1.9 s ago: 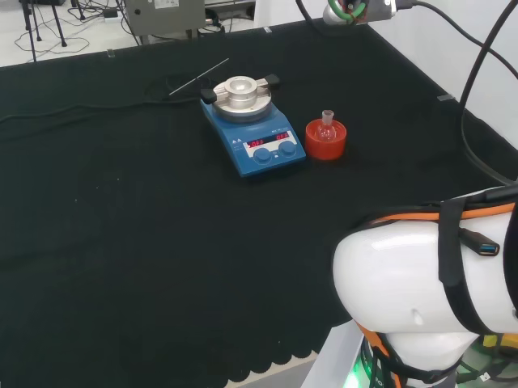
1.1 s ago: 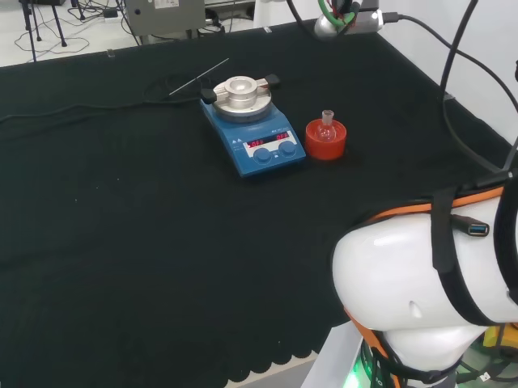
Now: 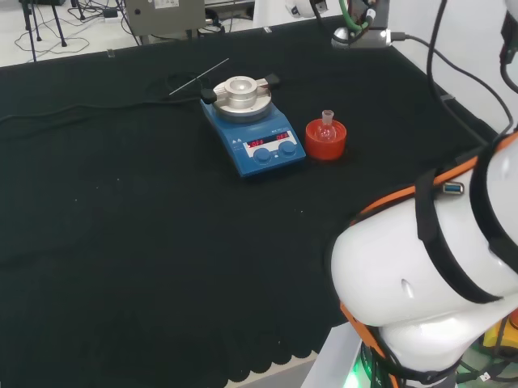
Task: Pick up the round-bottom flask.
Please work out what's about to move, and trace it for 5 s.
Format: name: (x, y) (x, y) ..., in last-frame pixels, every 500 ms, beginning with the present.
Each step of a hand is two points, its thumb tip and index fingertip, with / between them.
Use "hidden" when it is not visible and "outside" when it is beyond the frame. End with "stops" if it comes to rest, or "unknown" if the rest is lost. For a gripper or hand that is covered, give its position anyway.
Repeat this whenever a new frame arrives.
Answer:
white robot hand: (291, 10)/(312, 0) (308, 36)/(327, 11) (315, 64)/(336, 32) (318, 82)/(338, 46) (317, 104)/(338, 73) (315, 114)/(334, 83) (318, 120)/(337, 90) (319, 126)/(339, 97) (318, 128)/(339, 101) stops

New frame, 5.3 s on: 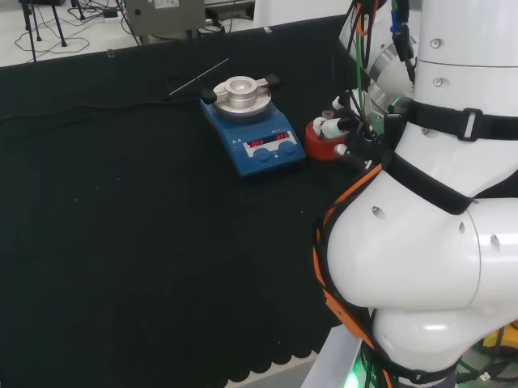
white robot hand: (318, 126)/(335, 103) (320, 125)/(335, 105) (322, 124)/(336, 105) (321, 124)/(334, 106) (319, 124)/(330, 110) (321, 122)/(326, 112) (315, 123)/(327, 104) (309, 124)/(326, 99) (306, 126)/(321, 104) (304, 127)/(318, 109) (304, 126)/(317, 111)

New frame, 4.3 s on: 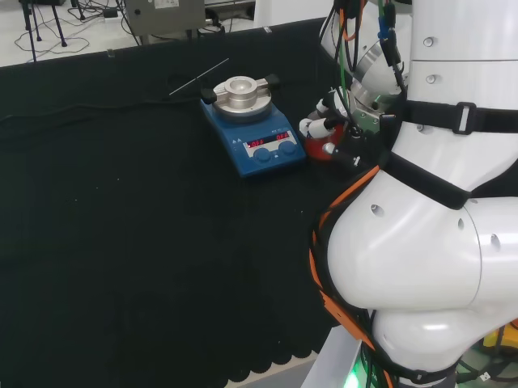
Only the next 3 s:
round-bottom glass flask: (321, 129) (321, 129) (321, 129) (321, 129) (324, 124) (326, 113) (321, 98)
white robot hand: (304, 127)/(319, 108) (304, 126)/(318, 110) (304, 126)/(317, 113) (304, 125)/(316, 116) (310, 118)/(319, 108) (313, 107)/(321, 96) (306, 91)/(315, 80)

